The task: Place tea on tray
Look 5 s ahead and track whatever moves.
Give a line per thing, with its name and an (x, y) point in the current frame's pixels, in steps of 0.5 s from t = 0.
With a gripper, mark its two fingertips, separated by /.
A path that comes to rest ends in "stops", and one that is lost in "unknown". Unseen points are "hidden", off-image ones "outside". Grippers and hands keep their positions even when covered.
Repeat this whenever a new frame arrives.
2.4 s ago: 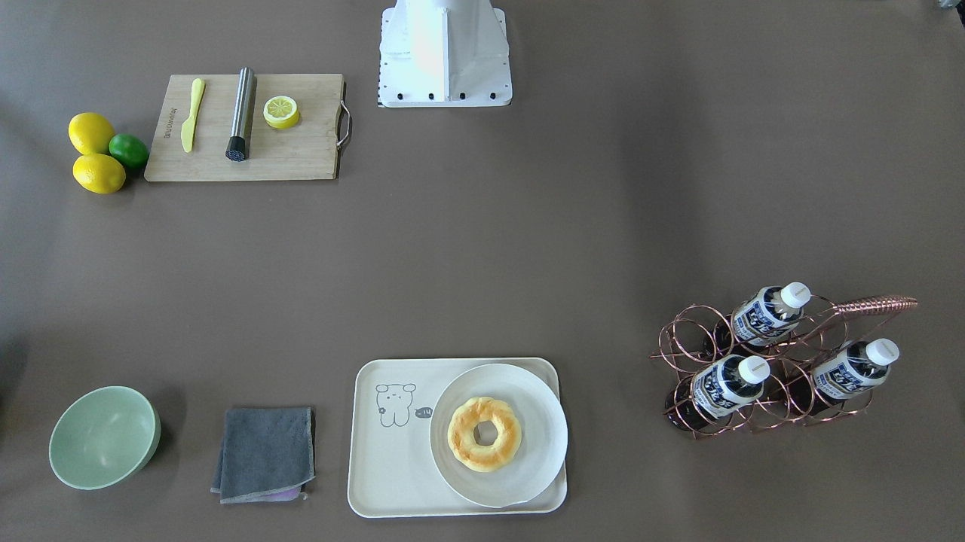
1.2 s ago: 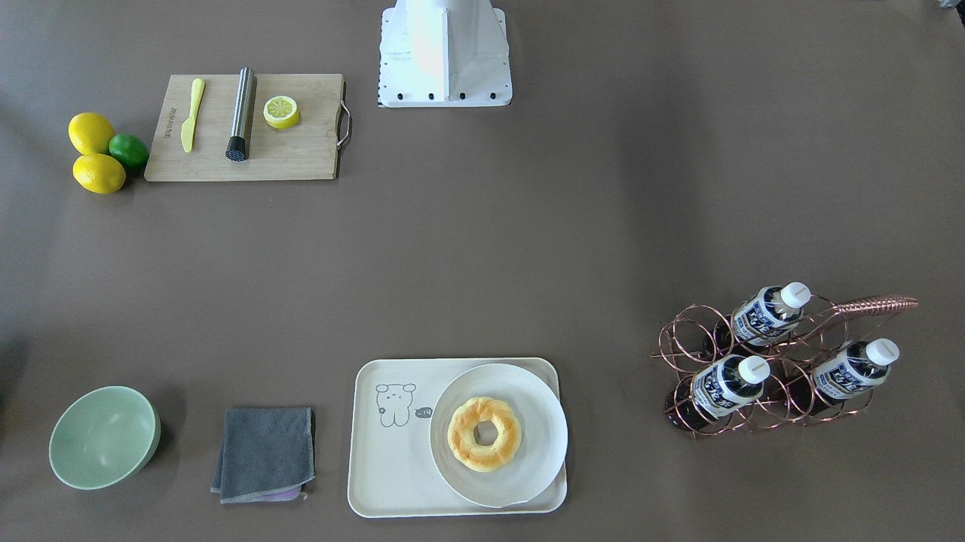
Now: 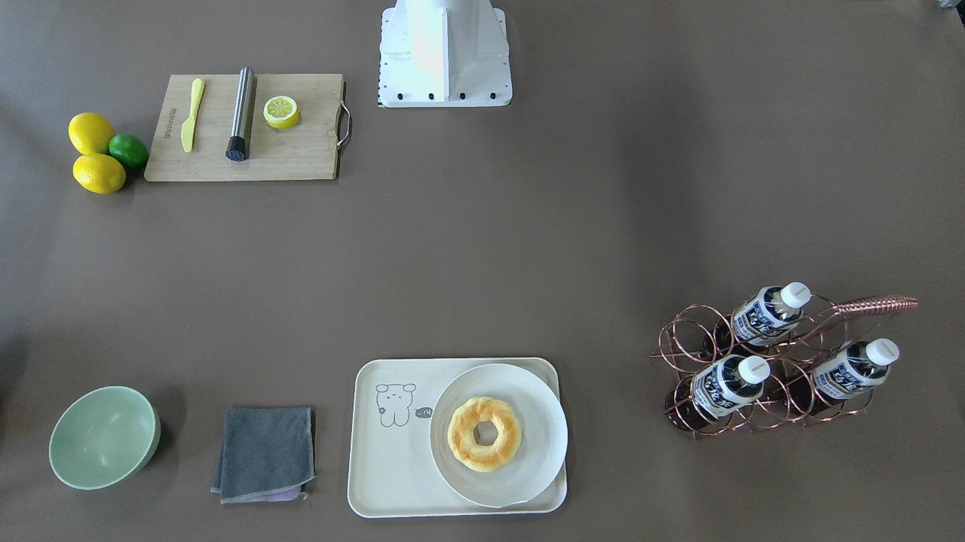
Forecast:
tea bottle with white cap: (755, 321) (755, 321) (755, 321) (755, 321) (755, 321) (755, 321) (755, 321) (756, 319) (756, 318) (757, 316) (749, 269)
tea bottle with white cap: (716, 391) (716, 391) (716, 391) (716, 391) (716, 391) (716, 391) (716, 391) (718, 395) (721, 399) (723, 403) (727, 411)
tea bottle with white cap: (840, 375) (840, 375) (840, 375) (840, 375) (840, 375) (840, 375) (840, 375) (837, 371) (834, 366) (831, 361) (825, 355)
robot's left gripper: outside outside outside outside/(960, 144) (907, 209)/(842, 203) (865, 266)/(799, 261) (828, 284)/(767, 281) (823, 296)/(768, 293) (803, 298)/(776, 298) (803, 291)/(781, 291) (842, 253)/(820, 252)

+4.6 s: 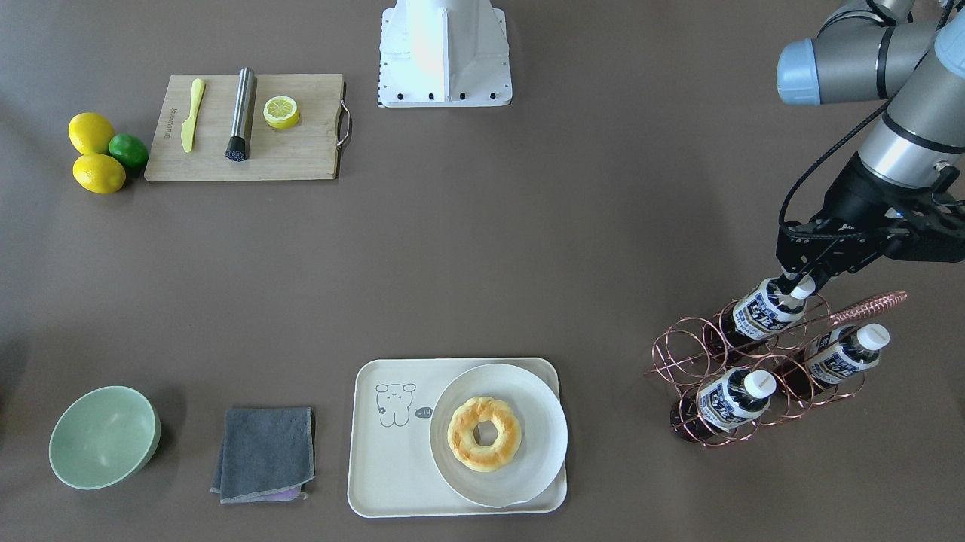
tea bottle with white cap: (757, 316) (748, 261) (685, 212) (541, 173) (494, 173) (454, 173) (446, 172) stops
robot's left gripper: (808, 288)/(786, 288) (841, 242)/(818, 241) (744, 158)/(720, 156) (573, 128)/(549, 127) (487, 135)/(464, 136) (469, 135)/(448, 136) (457, 135)/(436, 136) (457, 138)/(436, 139) (474, 139)/(430, 141) (504, 136)/(443, 135) (624, 159)/(559, 154)
robot's right gripper: outside outside outside outside outside outside outside outside outside (37, 195)/outside (229, 179)/(172, 193)

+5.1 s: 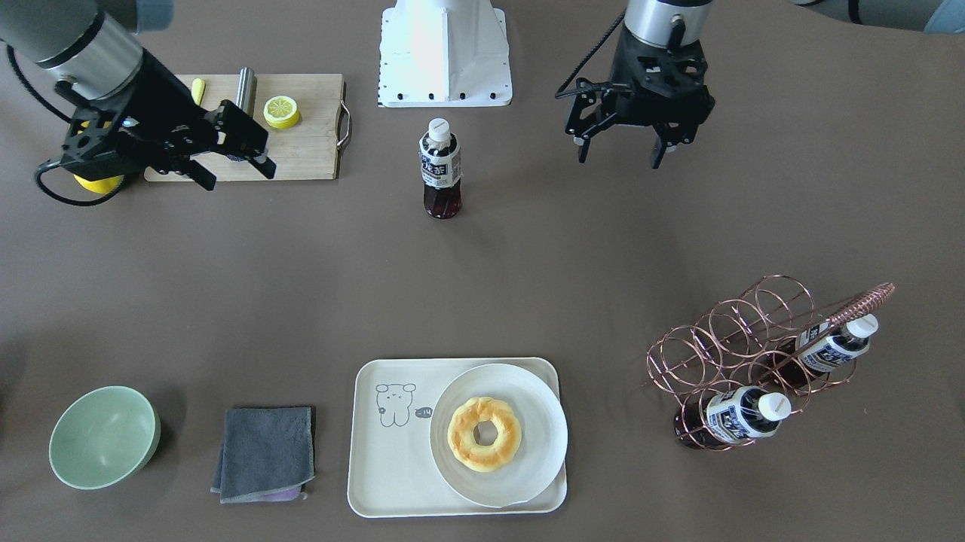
tea bottle with white cap: (440, 172) (440, 172) (440, 172) (440, 172) (440, 172) (440, 172) (440, 172) (435, 185) (412, 223) (387, 270) (385, 327)
robot's left gripper: (648, 164)/(583, 158) (748, 181)/(679, 174) (820, 194)/(749, 184) (825, 200)/(754, 189) (824, 199)/(754, 188) (820, 193)/(751, 182) (820, 193)/(752, 182) (860, 194)/(791, 183) outside/(903, 162) outside/(953, 140) outside/(963, 135)
robot's right gripper: (267, 174)/(210, 186) (396, 140)/(333, 146) (440, 125)/(378, 128) (460, 127)/(403, 133) (464, 126)/(411, 134) (464, 127)/(418, 133) (452, 131)/(432, 134) (450, 137)/(428, 140) (406, 191)/(381, 194) (393, 310)/(366, 313) (390, 372)/(362, 375)

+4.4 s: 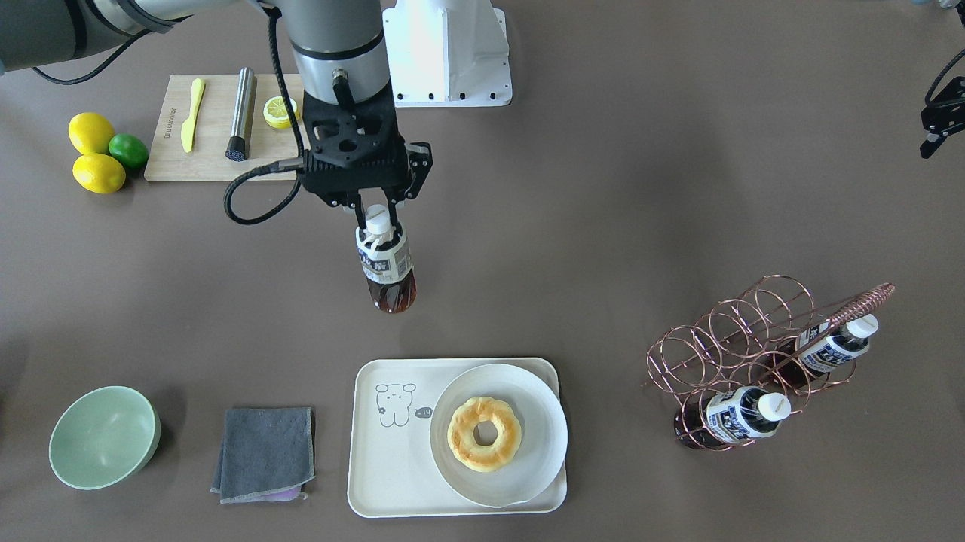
tea bottle with white cap: (388, 263) (385, 320) (383, 377) (381, 416) stops
robot's left gripper: outside/(951, 142) outside/(963, 135) outside/(963, 135) outside/(963, 135) outside/(963, 136) outside/(963, 141) outside/(963, 150) outside/(946, 149) outside outside outside
robot's right gripper: (394, 296)/(366, 299) (390, 369)/(362, 372) (388, 387)/(361, 390) (389, 390)/(361, 394) (403, 380)/(324, 392) (269, 334)/(188, 346) (65, 271)/outside outside outside outside outside

